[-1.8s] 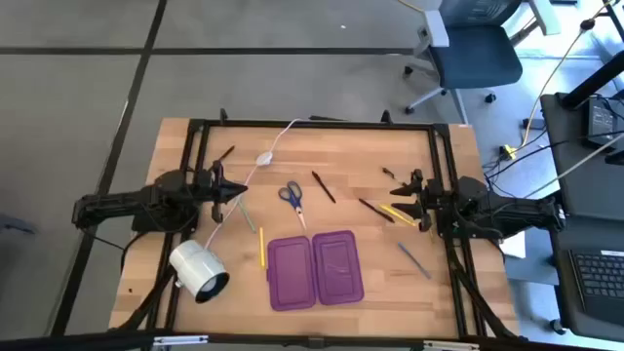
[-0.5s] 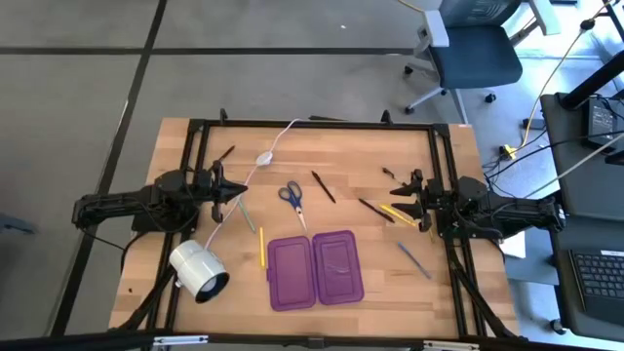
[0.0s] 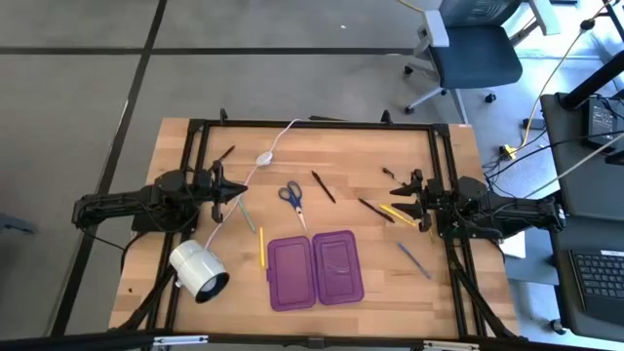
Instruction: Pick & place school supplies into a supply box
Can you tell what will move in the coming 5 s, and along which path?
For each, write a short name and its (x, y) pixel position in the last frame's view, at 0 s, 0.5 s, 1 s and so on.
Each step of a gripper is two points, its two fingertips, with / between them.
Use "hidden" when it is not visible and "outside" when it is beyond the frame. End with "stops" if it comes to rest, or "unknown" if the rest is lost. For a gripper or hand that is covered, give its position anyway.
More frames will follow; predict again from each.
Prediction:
robot's right gripper: (391, 204)/(390, 193) (391, 204)/(390, 193) (392, 204)/(390, 192) (395, 186)/(398, 177) (404, 193)/(410, 189) (407, 196)/(413, 194) (396, 181)/(402, 178) (396, 180)/(402, 177) (404, 187)/(409, 183) (403, 191)/(408, 188) (404, 190)/(406, 189)

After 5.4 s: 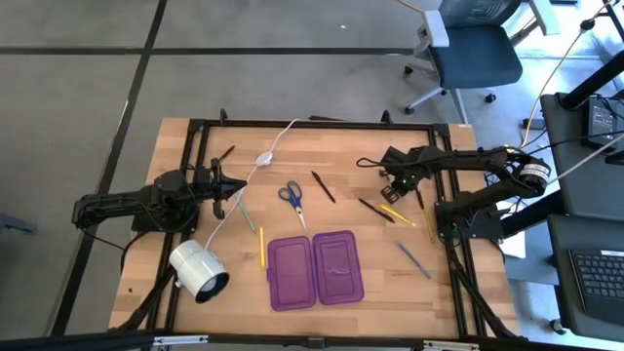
black and clear pen: (395, 184) (370, 199) (345, 222) (340, 252) (337, 260) (336, 266) stops
robot's right gripper: (398, 192)/(400, 190) (375, 200)/(377, 198) (352, 235)/(353, 234) (340, 267)/(341, 265) (342, 269)/(344, 267) (341, 274)/(343, 272) (343, 275)/(348, 270) (371, 254)/(378, 248) (397, 249)/(404, 243) (404, 246)/(409, 240) (400, 250)/(406, 243)

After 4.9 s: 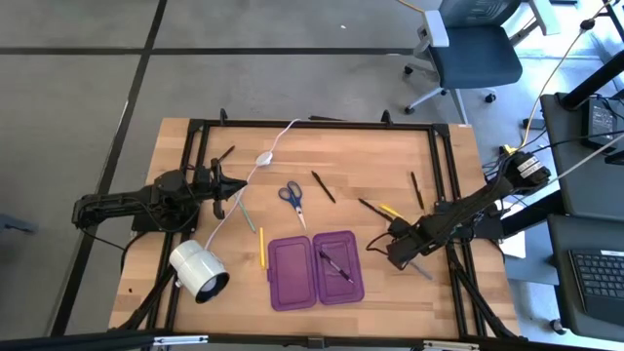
blue pen: (414, 260) (414, 263) (414, 263) (415, 262) (416, 261) (392, 267) (351, 257) (339, 264) stops
robot's right gripper: (401, 250)/(407, 243) (396, 251)/(400, 244) (398, 255)/(402, 248) (402, 250)/(403, 248) (397, 253)/(397, 251) (371, 259)/(372, 257) (333, 245)/(334, 243) (326, 252)/(328, 250) (327, 252)/(328, 250) (328, 257)/(331, 252) (389, 221)/(395, 218)

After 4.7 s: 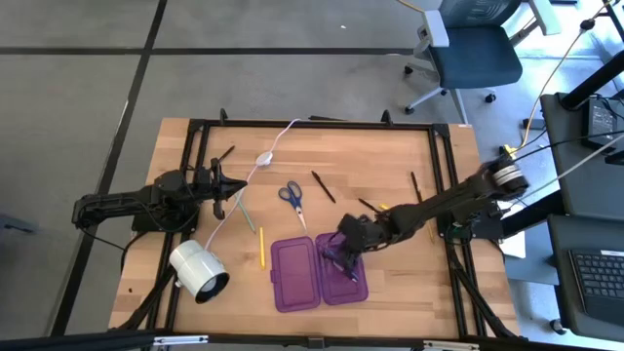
robot's right gripper: (339, 249)/(342, 245) (405, 218)/(411, 215) (403, 213)/(408, 210) (389, 209)/(393, 205) (388, 208)/(396, 200) (388, 215)/(394, 207) (386, 212)/(392, 205) stops

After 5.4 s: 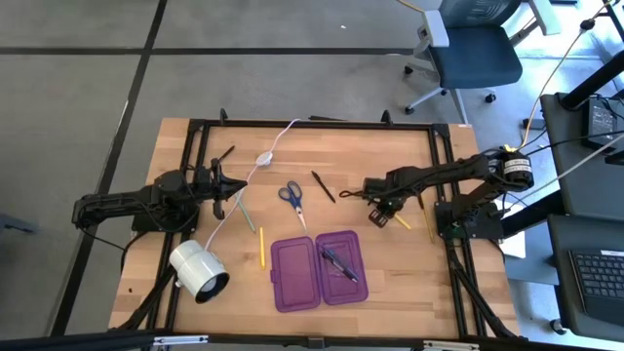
yellow pen: (395, 215) (395, 218) (396, 217) (397, 216) (398, 214) (397, 214) (398, 214) (398, 214) (399, 216) (397, 221) (378, 235)
robot's right gripper: (385, 214)/(389, 209) (385, 218)/(391, 211) (391, 219)/(398, 212) (397, 218)/(403, 211) (392, 214)/(398, 207) (390, 211)/(398, 206) (387, 207)/(395, 202) (390, 208)/(394, 205) (390, 209)/(393, 207) (393, 213)/(395, 211) (356, 224)/(358, 222)

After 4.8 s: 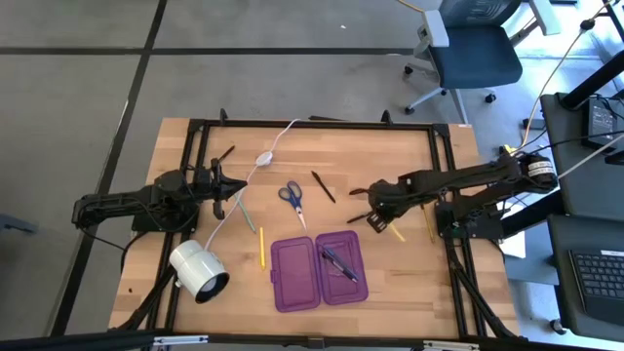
yellow pen: (391, 225) (359, 251) (339, 269) (343, 275) (338, 280) stops
robot's left gripper: (247, 183)/(247, 183) (247, 183)/(247, 183) (247, 183)/(247, 183) (247, 183)/(247, 183) (247, 183)/(247, 183) (247, 183)/(247, 183) (247, 181)/(247, 184) (247, 181)/(247, 191) (250, 185)/(250, 194) (251, 181)/(254, 188) (260, 204)/(263, 211)
robot's right gripper: (379, 217)/(381, 215) (334, 249)/(335, 246) (328, 264)/(330, 261) (331, 270)/(334, 265) (332, 267)/(336, 257) (342, 245)/(344, 232) (354, 231)/(355, 219) (356, 217)/(357, 205) stops

